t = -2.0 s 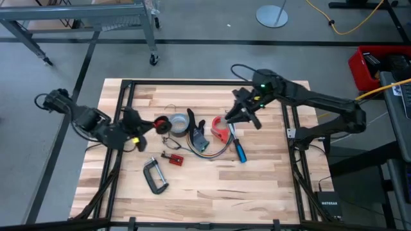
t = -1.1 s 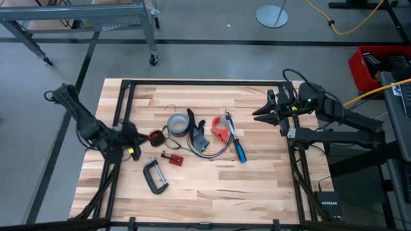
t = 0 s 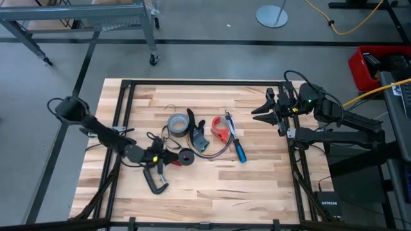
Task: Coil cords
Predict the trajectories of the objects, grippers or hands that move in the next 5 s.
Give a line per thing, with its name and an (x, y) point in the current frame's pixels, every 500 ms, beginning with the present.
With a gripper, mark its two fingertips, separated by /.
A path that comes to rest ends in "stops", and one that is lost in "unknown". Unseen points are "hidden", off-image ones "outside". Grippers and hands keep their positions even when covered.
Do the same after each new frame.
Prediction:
black spool of red wire: (186, 157) (188, 165) (188, 167) (194, 171) (198, 173) stops
robot's left gripper: (181, 157)/(181, 157) (184, 165)/(184, 165) (183, 168)/(183, 168) (187, 169)/(187, 169) (193, 172)/(193, 172) (191, 171)/(193, 172) (186, 179)/(189, 180) (183, 182)/(185, 183) (181, 178)/(183, 179) (181, 173)/(183, 175) (180, 174)/(182, 177)
robot's right gripper: (253, 117)/(251, 113) (253, 118)/(251, 113) (253, 118)/(251, 113) (249, 118)/(248, 114) (248, 120)/(247, 115) (249, 123)/(248, 118) stops

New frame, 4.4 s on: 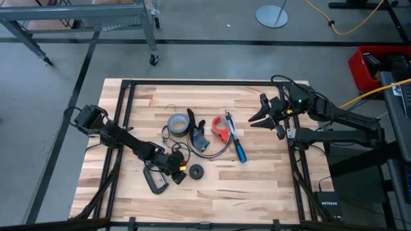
robot's left gripper: (181, 173)/(183, 175) (180, 174)/(182, 176) (179, 175)/(183, 179) (163, 185)/(165, 189) (173, 164)/(175, 168) (161, 134)/(161, 139) (159, 130)/(160, 135) (163, 135)/(165, 139) (165, 141)/(165, 146) (165, 135)/(166, 140) (166, 122)/(167, 126)
robot's right gripper: (250, 125)/(248, 121) (250, 125)/(248, 121) (250, 125)/(248, 121) (250, 125)/(248, 121) (250, 126)/(248, 121) (250, 126)/(248, 121) (250, 126)/(248, 121) (251, 125)/(249, 121) (251, 125)/(249, 121) (246, 124)/(244, 119) (235, 136)/(233, 132)

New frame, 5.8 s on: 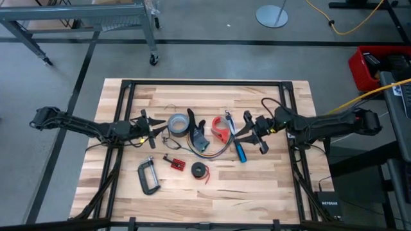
robot's right gripper: (235, 141)/(233, 137) (242, 138)/(240, 134) (245, 135)/(243, 131) (246, 133)/(244, 130) (243, 123)/(243, 119) (244, 124)/(244, 121) (245, 120)/(246, 117) (249, 119)/(250, 116) (250, 122)/(252, 119) stops

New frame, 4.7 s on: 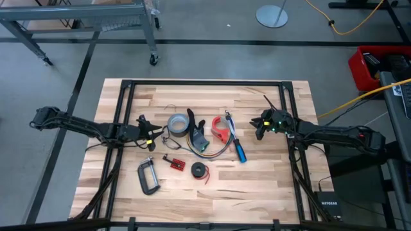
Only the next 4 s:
robot's left gripper: (162, 128)/(164, 132) (162, 126)/(164, 130) (160, 121)/(161, 124) (157, 117)/(158, 121) stops

